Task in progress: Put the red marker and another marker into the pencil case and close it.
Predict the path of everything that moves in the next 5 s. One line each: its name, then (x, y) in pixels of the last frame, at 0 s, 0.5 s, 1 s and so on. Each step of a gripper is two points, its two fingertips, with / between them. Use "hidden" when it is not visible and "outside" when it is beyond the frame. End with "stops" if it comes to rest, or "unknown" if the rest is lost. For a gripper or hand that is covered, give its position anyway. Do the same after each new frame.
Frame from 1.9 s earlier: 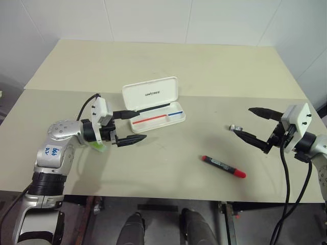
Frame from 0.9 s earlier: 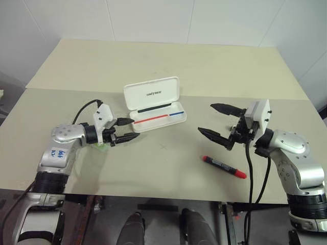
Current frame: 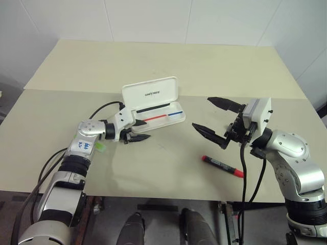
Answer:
white pencil case: (154, 105) (155, 105) (163, 117) (168, 131) (165, 130) stops
red and black marker: (224, 167) (224, 167) (224, 167) (224, 167) (224, 167) (224, 167) (224, 167) (224, 167) (223, 164) (225, 154) (212, 134)
left gripper: (147, 123)/(151, 136) (149, 127)/(151, 131) (151, 138)/(152, 142) (154, 152)/(155, 157) (155, 147)/(155, 159) (148, 134)/(149, 160) (131, 128)/(132, 155) (124, 131)/(124, 158) (125, 131)/(124, 159) (124, 129)/(123, 157) (117, 131)/(117, 157)
right gripper: (207, 99)/(192, 124) (207, 93)/(191, 119) (213, 95)/(196, 120) (213, 102)/(198, 126) (215, 99)/(199, 123) (213, 103)/(198, 125) (233, 133)/(221, 153) (239, 152)/(230, 170) (231, 158)/(227, 170) (229, 153)/(226, 159) (217, 132)/(215, 139)

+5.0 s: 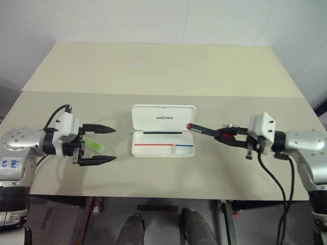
red and black marker: (211, 132) (176, 138) (164, 137) (159, 137) (160, 138) (161, 138) stops
left gripper: (116, 131)/(117, 157) (115, 130)/(117, 156) (116, 129)/(119, 155) (114, 128)/(119, 152) (100, 125)/(114, 141) (87, 123)/(109, 131) (79, 130)/(102, 130) (82, 135)/(100, 134) (84, 139)/(98, 138) (84, 139)/(95, 136) (84, 134)/(96, 130)
right gripper: (216, 131)/(214, 138) (181, 135)/(180, 142) (170, 133)/(168, 140) (166, 130)/(165, 140) (179, 121)/(175, 137) (191, 113)/(186, 135) (202, 110)/(197, 136) (200, 109)/(197, 138) (198, 108)/(196, 141) (197, 106)/(195, 140) (196, 106)/(193, 139)

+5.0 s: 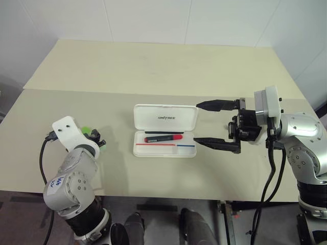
flat green marker: (93, 139) (95, 139) hidden (95, 137) (71, 110) (108, 73) (150, 125) (157, 140) (156, 146) (155, 150) (155, 150)
left gripper: (84, 134)/(95, 130) (83, 133)/(107, 133) (88, 138)/(109, 138) (89, 140)/(100, 139) (66, 118)/(78, 116) (99, 79)/(110, 86) (144, 122)/(146, 133) (152, 136)/(152, 147) (150, 141)/(150, 151) (150, 143)/(149, 154) (155, 133)/(153, 152)
right gripper: (196, 106)/(193, 139) (196, 106)/(193, 139) (196, 102)/(192, 135) (196, 101)/(192, 134) (202, 106)/(198, 137) (216, 105)/(209, 135) (230, 100)/(219, 127) (233, 99)/(220, 126) (233, 99)/(219, 126) (232, 100)/(218, 127) (229, 109)/(217, 131)

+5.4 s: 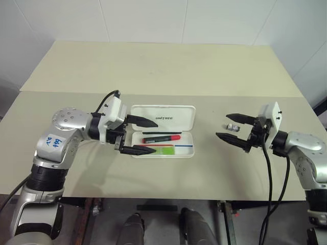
white pencil case: (165, 131) (165, 131) (161, 131) (158, 131) (158, 131) (161, 131) stops
small gray and white eraser: (234, 128) (234, 128) (232, 127) (226, 127) (214, 128) (185, 141) (181, 145) (181, 149) stops
left gripper: (158, 126)/(156, 151) (151, 114)/(150, 144) (147, 109)/(149, 138) (148, 108)/(149, 138) (145, 112)/(147, 143) (136, 123)/(137, 152) (136, 126)/(136, 155) (137, 126)/(137, 154) (135, 125)/(137, 153) (133, 124)/(136, 150) (130, 128)/(132, 139)
right gripper: (226, 115)/(216, 134) (231, 115)/(223, 132) (235, 124)/(228, 136) (230, 127)/(226, 134) (218, 128)/(216, 133) (189, 140)/(187, 145) (185, 144)/(183, 149) (184, 143)/(184, 152) (192, 132)/(190, 151) (212, 120)/(207, 145) (227, 114)/(217, 138)

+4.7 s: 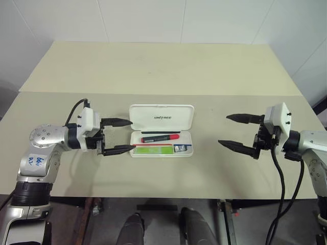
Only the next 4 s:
white pencil case: (162, 131) (162, 131) (162, 131) (162, 135) (162, 139) (163, 145) stops
left gripper: (133, 123)/(136, 146) (128, 131)/(129, 134) (103, 89)/(105, 91) (123, 104)/(125, 106) (138, 118)/(139, 121) (151, 142)/(151, 144) (155, 140)/(156, 142) (143, 125)/(144, 131) (128, 116)/(132, 129)
right gripper: (226, 117)/(218, 141) (227, 113)/(217, 136) (226, 107)/(215, 131) (224, 108)/(212, 131) (223, 109)/(211, 132) (223, 108)/(210, 131) (222, 108)/(208, 131) (223, 109)/(210, 131) (228, 109)/(215, 131)

